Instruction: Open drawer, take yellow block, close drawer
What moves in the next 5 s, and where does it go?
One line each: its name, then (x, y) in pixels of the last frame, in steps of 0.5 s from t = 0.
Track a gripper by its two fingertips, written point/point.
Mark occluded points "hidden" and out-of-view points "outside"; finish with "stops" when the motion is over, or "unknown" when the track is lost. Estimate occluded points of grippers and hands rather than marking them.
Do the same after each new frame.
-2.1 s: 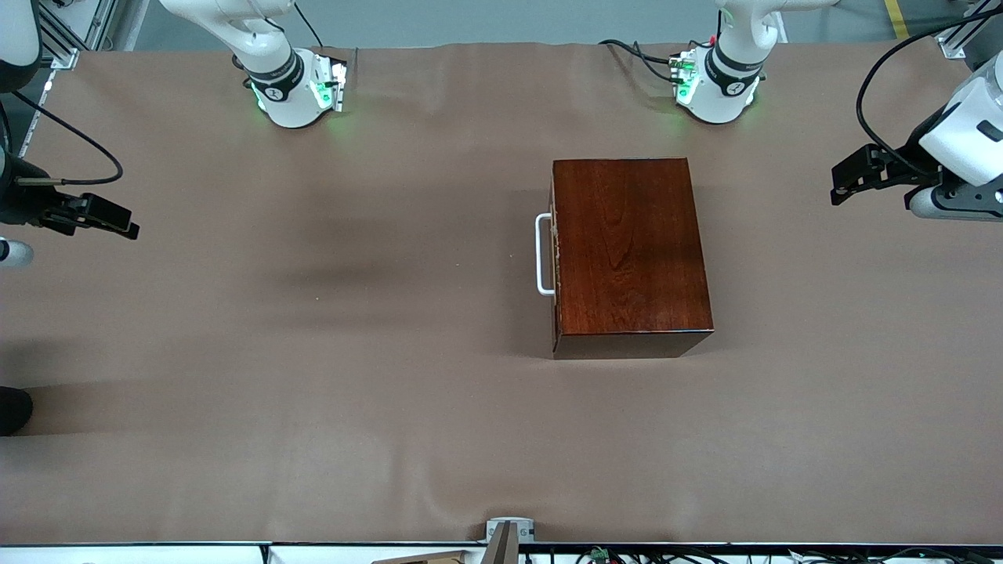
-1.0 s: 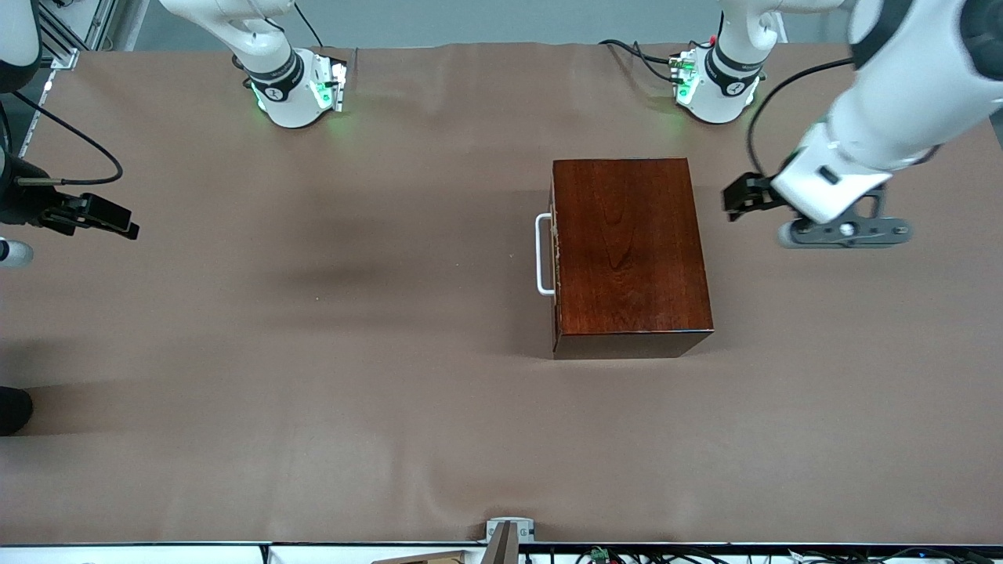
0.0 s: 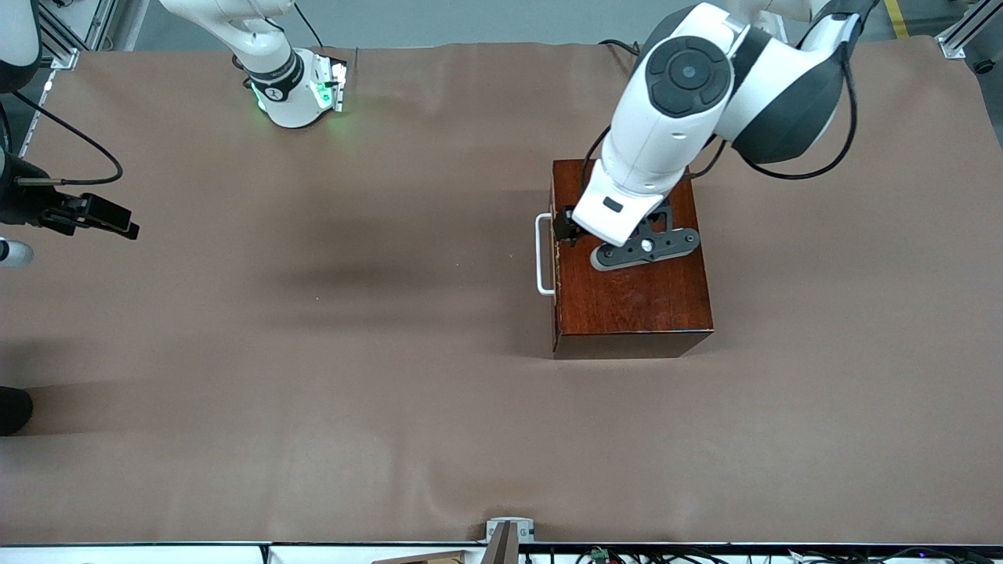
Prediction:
robot's left gripper: (570, 242)/(626, 232) (560, 244)/(615, 233) (530, 246)/(583, 235) (501, 244)/(553, 233) (481, 245)/(532, 238) (477, 261)/(525, 257) (490, 253)/(534, 247) (502, 250)/(544, 242) stops

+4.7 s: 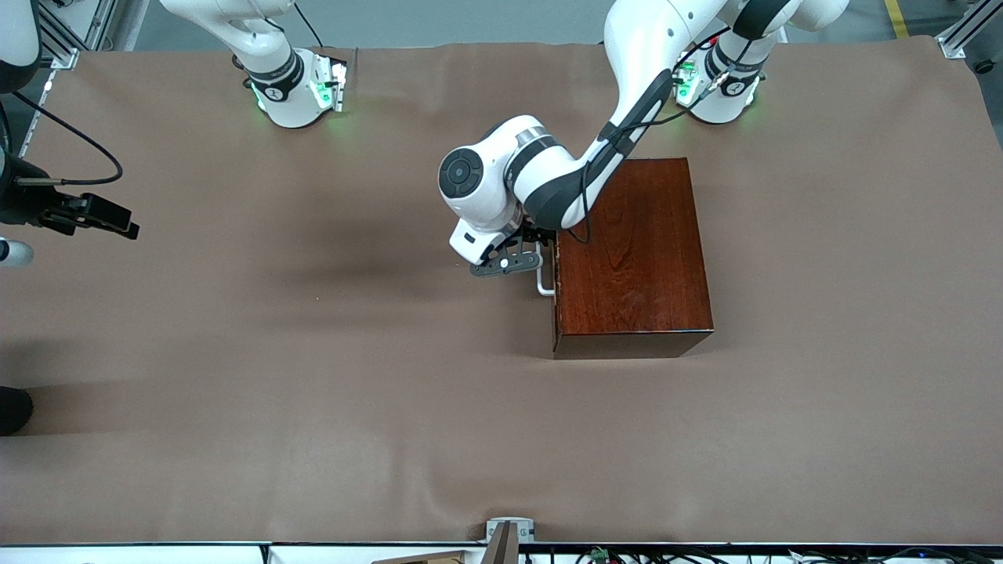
wooden drawer with white handle: (611, 255) (611, 255) (611, 255) (611, 255) (605, 256) (600, 257) (599, 257) (598, 256) (596, 255) (595, 255) (587, 255)
robot's left gripper: (502, 249)/(543, 242) (501, 250)/(543, 242) (499, 249)/(540, 242) (498, 262)/(539, 253) (486, 270)/(528, 261) (485, 271)/(527, 261) (484, 272)/(526, 260) (483, 270)/(524, 259) (482, 270)/(524, 259) (481, 267)/(523, 257) (472, 247)/(513, 238)

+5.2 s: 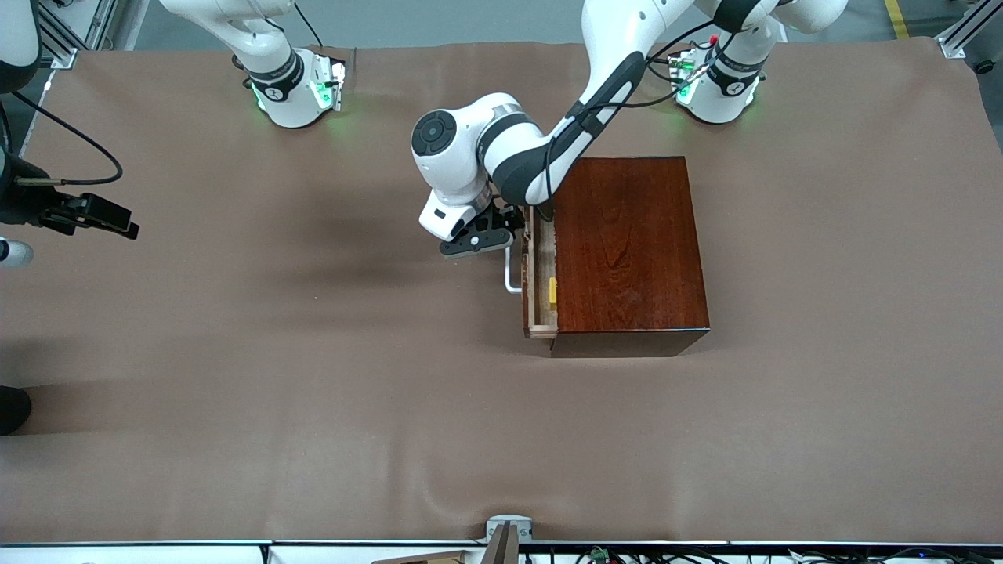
wooden drawer with white handle: (583, 255) (573, 256) (566, 257) (564, 258) (564, 258) (564, 258) (564, 258) (564, 258) (541, 258) (524, 257) (520, 260)
yellow block: (561, 291) (551, 292) (544, 293) (544, 294) (544, 295) (544, 295) (544, 295) (544, 295) (521, 296) (503, 293) (497, 299)
robot's left gripper: (469, 244)/(510, 235) (453, 243)/(495, 236) (447, 244)/(489, 238) (446, 242)/(488, 240) (446, 245)/(489, 244) (445, 247)/(488, 247) (444, 257)/(488, 256) (444, 266)/(488, 266) (425, 265)/(469, 267) (404, 258)/(448, 262) (397, 257)/(443, 262)

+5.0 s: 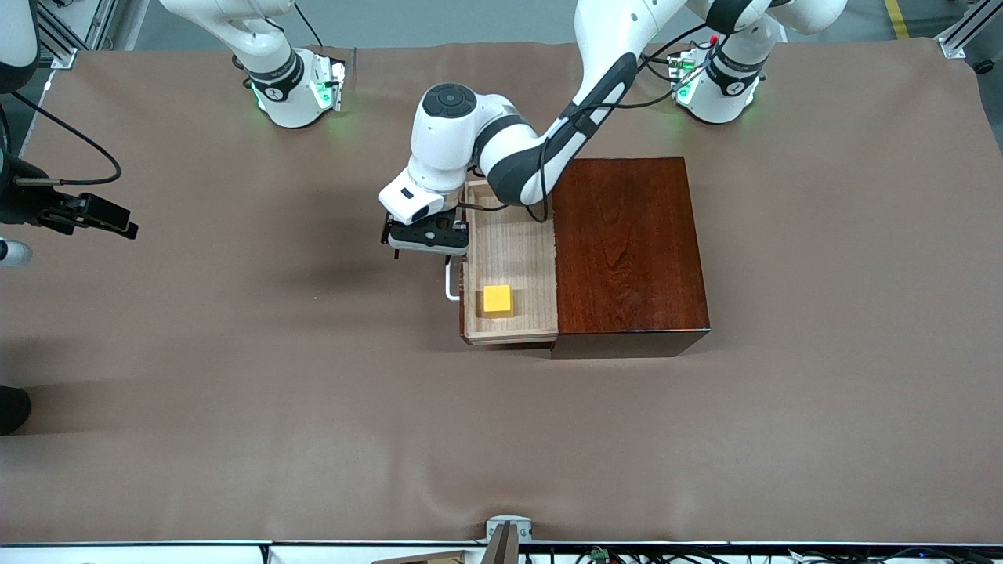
yellow block: (497, 299) (497, 299) (497, 299) (497, 299) (497, 299) (497, 299) (499, 299) (500, 300) (501, 301) (439, 277) (307, 290)
robot's left gripper: (397, 256)/(443, 261) (409, 259)/(458, 258) (526, 327)/(576, 308) (635, 377)/(678, 345) (678, 381)/(721, 347) (702, 387)/(743, 353) (702, 386)/(743, 352) (702, 386)/(743, 352) (702, 379)/(746, 348) (757, 374)/(808, 348) (758, 370)/(810, 345)
robot's right gripper: (75, 229)/(133, 232) (73, 229)/(131, 233) (102, 224)/(156, 238) (271, 200)/(305, 238) (432, 222)/(444, 271) (490, 257)/(487, 304) (490, 277)/(486, 322) (493, 279)/(490, 323) (499, 290)/(497, 316) (473, 244)/(474, 274) (292, 279)/(309, 305)

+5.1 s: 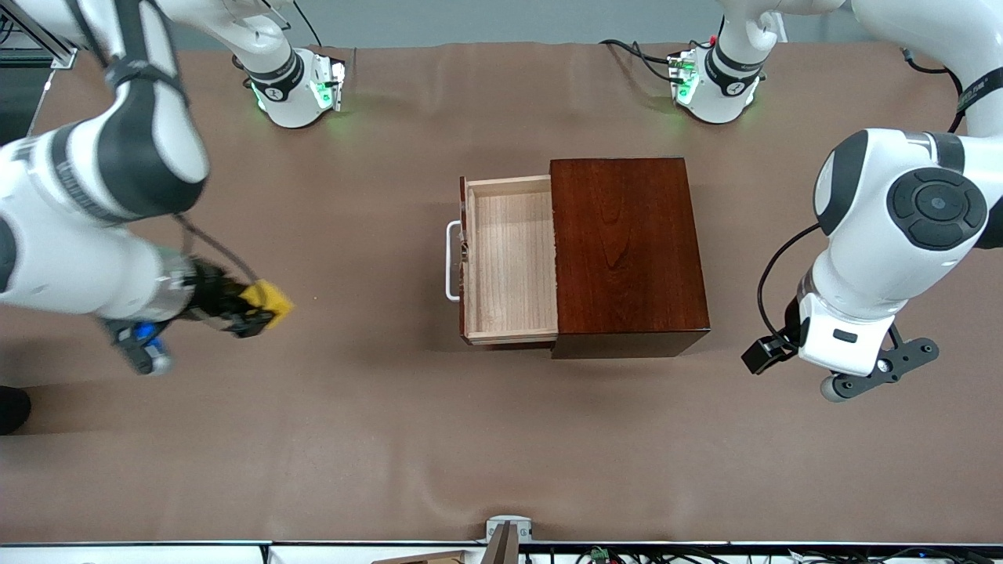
yellow block: (270, 302) (178, 356) (172, 402) (183, 400) (193, 400) stops
robot's left gripper: (757, 369)/(810, 344) (753, 340)/(810, 323) (755, 293)/(816, 282) (769, 279)/(830, 273) (713, 261)/(773, 252) (556, 272)/(601, 248) (486, 264)/(519, 230) (446, 259)/(469, 222) (431, 269)/(440, 228) (457, 273)/(455, 231) (452, 271)/(451, 230)
robot's right gripper: (252, 292)/(272, 315) (152, 353)/(179, 360) (154, 402)/(181, 402) (167, 398)/(192, 398) (176, 399)/(200, 399) (178, 400)/(202, 400) (162, 400)/(196, 401) (134, 397)/(179, 397) (93, 330)/(145, 331) (88, 283)/(143, 283) (85, 248)/(142, 245)

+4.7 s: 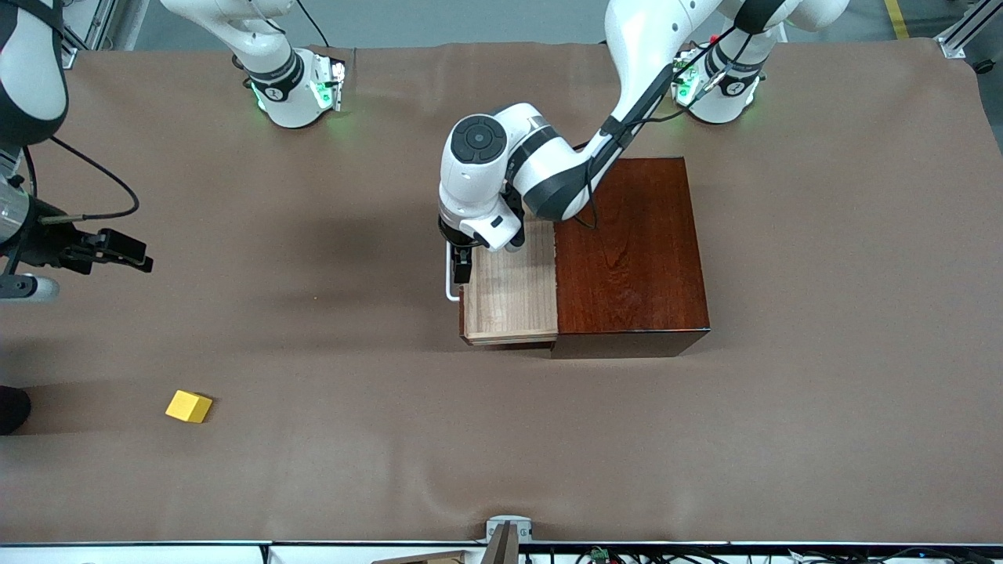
wooden drawer with white handle: (520, 260) (520, 260) (521, 260) (528, 261) (542, 260) (585, 257) (613, 255) stops
robot's left gripper: (457, 274)/(455, 233) (439, 259)/(441, 219) (450, 275)/(454, 235) (457, 275)/(459, 235) (472, 274)/(475, 233) (534, 280)/(533, 238) (555, 285)/(551, 242) (562, 284)/(559, 239) (705, 319)/(691, 263) (813, 316)/(811, 256) (827, 271)/(848, 220)
robot's right gripper: (92, 269)/(148, 267) (79, 241)/(138, 238) stops

